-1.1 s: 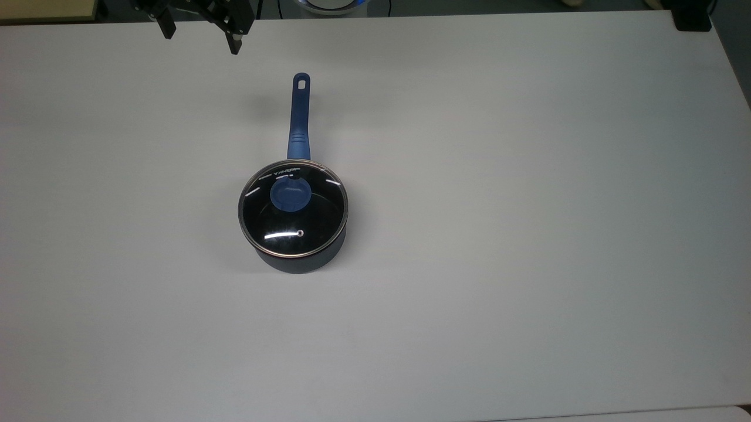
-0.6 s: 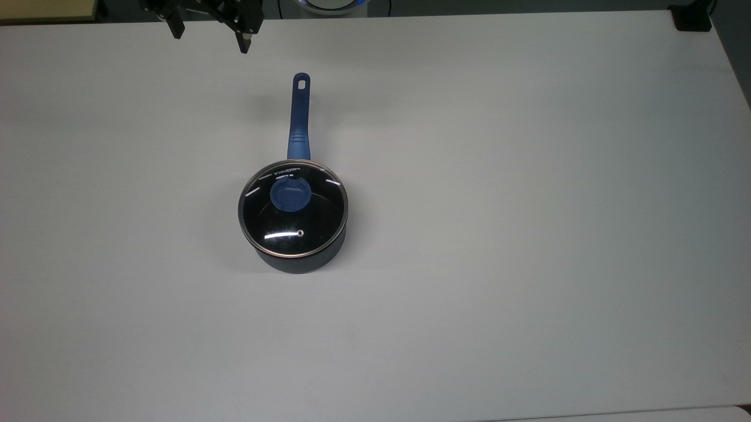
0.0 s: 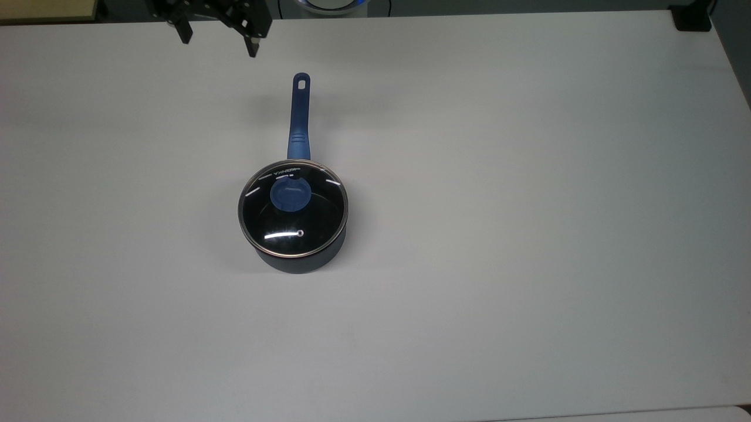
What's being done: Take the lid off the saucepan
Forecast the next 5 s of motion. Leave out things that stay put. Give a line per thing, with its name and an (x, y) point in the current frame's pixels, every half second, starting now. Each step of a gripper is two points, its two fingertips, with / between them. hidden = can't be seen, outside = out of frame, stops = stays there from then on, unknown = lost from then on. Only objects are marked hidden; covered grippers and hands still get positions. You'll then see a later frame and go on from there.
glass lid with blue knob: (293, 207) (293, 207) (293, 207) (293, 207) (294, 208) (295, 210) (290, 203) (315, 180) (398, 153) (422, 131) (423, 132)
gripper: (193, 44)/(253, 54) (235, 103)/(294, 111) (242, 163)/(299, 172) (258, 186)/(314, 197) (272, 192)/(325, 201) (277, 196)/(315, 202) (273, 194)/(312, 200) (270, 160)/(312, 166) (374, 143)/(414, 142) (409, 119)/(444, 116) (413, 122)/(446, 119)

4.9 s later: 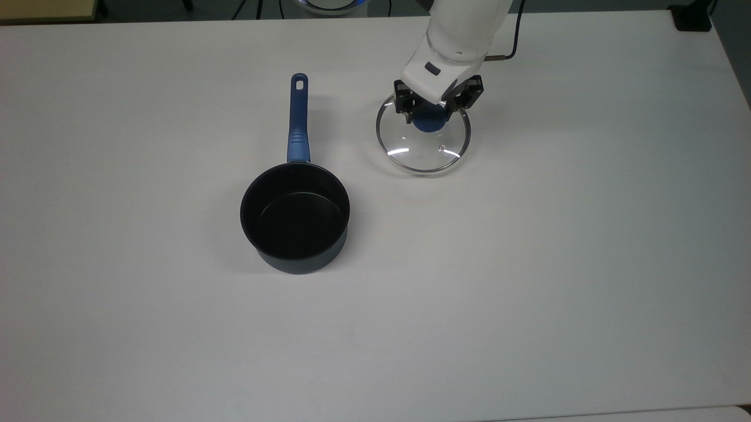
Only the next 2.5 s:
gripper: (412, 121)/(446, 118) (412, 129)/(444, 127) (411, 130)/(443, 129) (402, 132)/(444, 130) (381, 113)/(432, 115) (296, 76)/(356, 81)

